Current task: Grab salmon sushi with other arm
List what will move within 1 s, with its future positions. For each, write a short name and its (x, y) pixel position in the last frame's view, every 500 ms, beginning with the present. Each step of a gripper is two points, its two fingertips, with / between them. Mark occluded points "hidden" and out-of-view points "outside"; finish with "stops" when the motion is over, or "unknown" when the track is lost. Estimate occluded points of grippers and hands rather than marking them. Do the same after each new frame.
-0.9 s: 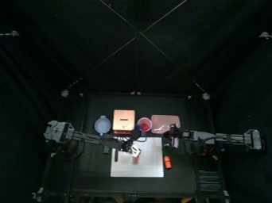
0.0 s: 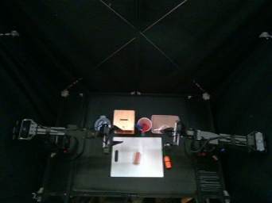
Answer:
robot's left gripper: (122, 131)/(121, 141) (122, 130)/(121, 140) (120, 125)/(120, 136)
robot's right gripper: (161, 131)/(161, 131) (150, 141)/(152, 134) (144, 153)/(150, 151)

